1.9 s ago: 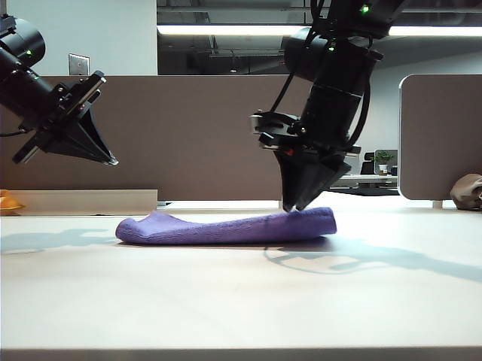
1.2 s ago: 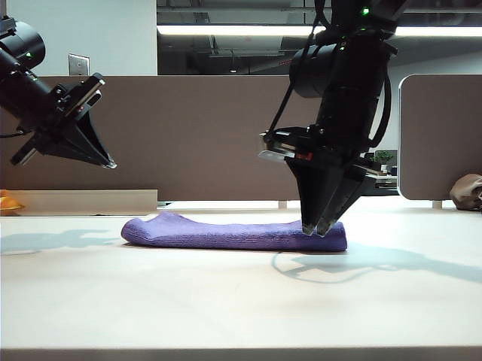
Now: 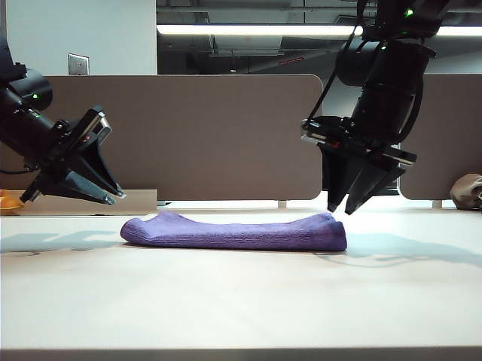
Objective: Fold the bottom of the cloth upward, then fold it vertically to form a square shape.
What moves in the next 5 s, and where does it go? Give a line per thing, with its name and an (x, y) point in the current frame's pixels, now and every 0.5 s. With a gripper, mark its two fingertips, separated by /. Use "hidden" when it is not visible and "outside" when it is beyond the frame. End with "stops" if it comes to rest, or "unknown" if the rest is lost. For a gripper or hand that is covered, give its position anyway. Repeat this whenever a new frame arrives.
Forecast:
purple cloth: (235, 234) (235, 234) (235, 234) (235, 234) (235, 234) (235, 234) (234, 234) (232, 236) (231, 240) (231, 242) (248, 257)
robot's left gripper: (115, 205)/(123, 196) (130, 216)/(138, 208) (126, 221)/(135, 213) (126, 233)/(134, 226) (127, 234)/(135, 226) (128, 232)/(134, 227) (130, 232)/(132, 230) (122, 242)/(124, 241) (108, 255)/(110, 253) (108, 222)/(110, 220) (96, 221)/(98, 219)
robot's right gripper: (323, 213)/(339, 216) (318, 212)/(334, 217) (315, 211)/(331, 216) (317, 224)/(333, 228) (325, 229)/(341, 233) (321, 243)/(328, 245) (323, 246)/(326, 247) (321, 249)/(323, 250) (333, 258)/(335, 258) (331, 241)/(333, 242) (378, 281)/(380, 282)

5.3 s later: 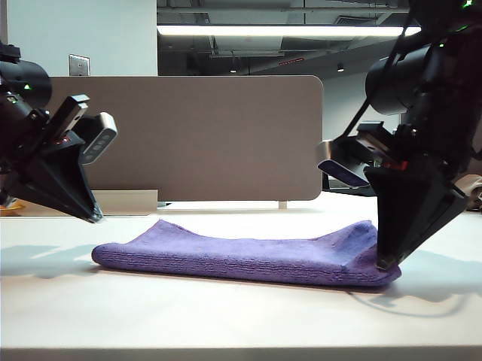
robot's left gripper: (99, 225)/(101, 223) (78, 235)/(81, 233) (90, 218)/(92, 215) (117, 188)/(119, 185) (123, 181)/(125, 179) (127, 180)/(129, 177) (128, 179)/(130, 176) (139, 174)/(140, 171) (157, 179)/(159, 176) (153, 184)/(155, 181) (151, 187)/(153, 183)
robot's right gripper: (374, 269)/(375, 269) (380, 262)/(382, 263) (371, 249)/(387, 258) (366, 247)/(398, 264) (339, 233)/(373, 252) (359, 246)/(396, 260) (353, 253)/(391, 268) (366, 254)/(403, 267) (352, 254)/(387, 272) (354, 261)/(372, 271) (362, 267)/(368, 271)

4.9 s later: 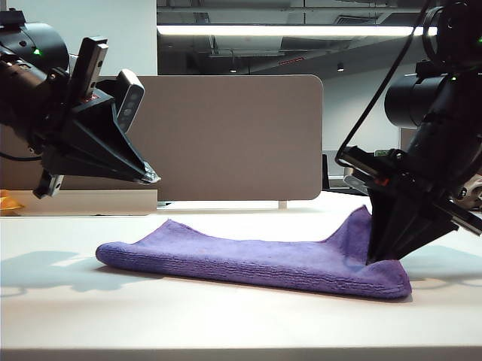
purple cloth: (258, 260) (260, 258) (257, 252) (253, 245) (236, 233) (216, 228) (193, 231) (188, 228) (181, 228) (174, 229) (169, 232)
robot's left gripper: (152, 185)/(154, 181) (140, 203)/(142, 201) (140, 203)/(142, 201) (139, 236)/(141, 235) (149, 226)/(151, 224) (151, 226)/(153, 224) (156, 221)/(158, 219) (151, 188)/(153, 186) (124, 179)/(125, 177) (122, 175)/(124, 173) (121, 171)/(123, 169)
robot's right gripper: (361, 269)/(367, 273) (359, 246)/(365, 249) (327, 222)/(333, 226) (309, 195)/(313, 198) (278, 176)/(282, 179) (252, 140)/(256, 144) (208, 154)/(211, 157) (194, 158)/(197, 161) (169, 167)/(172, 170) (143, 171)/(145, 174) (132, 186)/(134, 189)

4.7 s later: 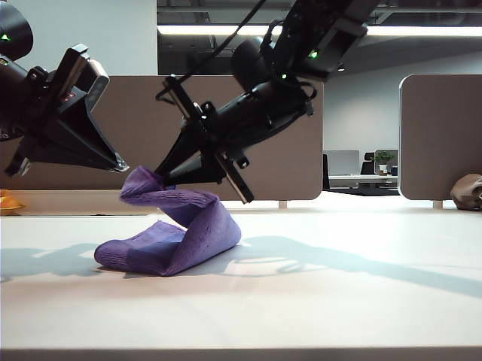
purple cloth: (171, 229) (167, 234) (152, 249) stops
robot's left gripper: (122, 171)/(124, 169) (119, 174)/(121, 171) (117, 174)/(119, 171) (111, 174)/(113, 172) (87, 169)/(89, 166) (86, 162)/(88, 160) (68, 81)/(70, 79) outside outside outside outside
robot's right gripper: (137, 179)/(139, 183) (129, 196)/(131, 199) (118, 192)/(128, 207) (130, 185)/(141, 201) (173, 224)/(185, 236) (185, 214)/(195, 222) (215, 142)/(216, 142) (243, 24)/(244, 25) outside outside (420, 33)/(421, 34)

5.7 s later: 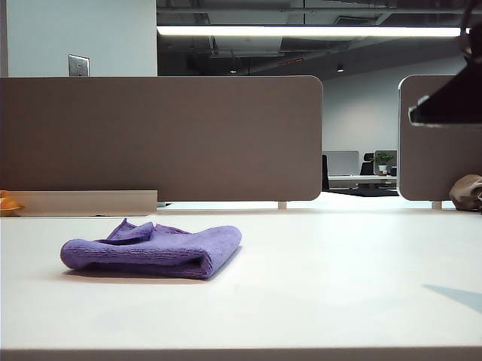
robot's right gripper: (412, 111)/(413, 112) (420, 153)/(421, 153) (433, 205)/(435, 205) (457, 261)/(458, 261) (457, 261)/(458, 261) (454, 248)/(456, 248) (463, 173)/(464, 173) outside outside outside outside

